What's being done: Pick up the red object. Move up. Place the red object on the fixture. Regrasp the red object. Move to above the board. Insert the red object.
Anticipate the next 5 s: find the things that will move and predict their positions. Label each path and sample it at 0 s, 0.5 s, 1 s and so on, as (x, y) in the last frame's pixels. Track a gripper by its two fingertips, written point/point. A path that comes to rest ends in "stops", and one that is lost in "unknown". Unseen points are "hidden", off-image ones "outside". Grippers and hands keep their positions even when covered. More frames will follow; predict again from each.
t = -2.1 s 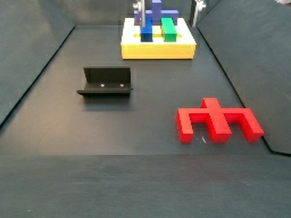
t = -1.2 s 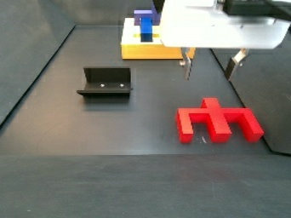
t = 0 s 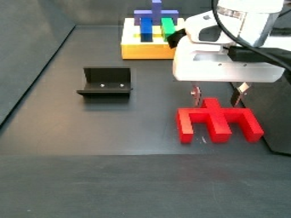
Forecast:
red three-pronged block: (218, 120) (218, 120) (219, 120) (222, 118) (224, 114) (226, 110) (224, 104) (209, 93) (187, 76) (168, 63) (152, 53)
gripper: (195, 103)/(231, 103) (197, 106)/(233, 106) (206, 107)/(222, 107) (204, 107)/(220, 106) (205, 105)/(220, 105) (203, 106)/(219, 106) (207, 90)/(224, 90) (191, 81)/(208, 81) (172, 63)/(189, 64) (157, 47)/(174, 48) (143, 35)/(160, 36)

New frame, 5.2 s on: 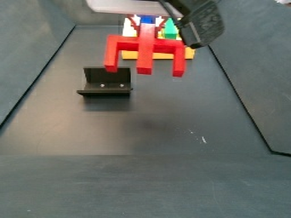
red three-pronged block: (145, 49) (133, 46) (121, 49) (109, 57) (104, 66) (103, 71) (102, 73) stops
gripper: (137, 33)/(154, 35) (126, 30)/(142, 30) (114, 32)/(130, 33) (103, 42)/(118, 42) (97, 53)/(112, 53) (99, 54)/(113, 54) (87, 56)/(119, 57) (90, 57)/(122, 58) (86, 56)/(118, 55) (86, 52)/(118, 51) (85, 50)/(117, 47)

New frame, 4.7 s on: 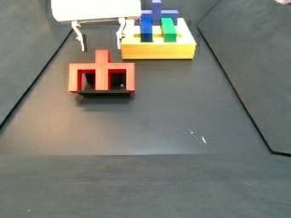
red three-pronged block: (102, 73) (102, 73) (102, 73) (102, 73) (102, 73) (102, 73) (103, 72) (104, 70) (102, 61) (100, 52) (95, 28)
gripper: (85, 50)/(117, 48) (83, 52)/(116, 50) (88, 55)/(120, 53) (89, 59)/(121, 58) (90, 62)/(122, 60) (90, 64)/(122, 62) (95, 63)/(116, 62) (97, 63)/(112, 62) (98, 63)/(112, 62) (99, 62)/(113, 61) (87, 11)/(105, 11)

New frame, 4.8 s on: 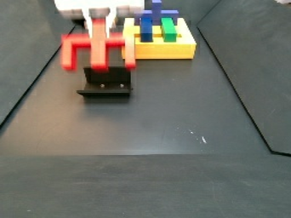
red three-pronged block: (99, 46) (90, 1) hidden hidden hidden hidden hidden (158, 9) (158, 18) (158, 22) (159, 23)
gripper: (91, 38)/(107, 37) outside outside outside outside outside outside outside (152, 8)/(164, 8) (151, 12)/(163, 11) (152, 12)/(164, 12)

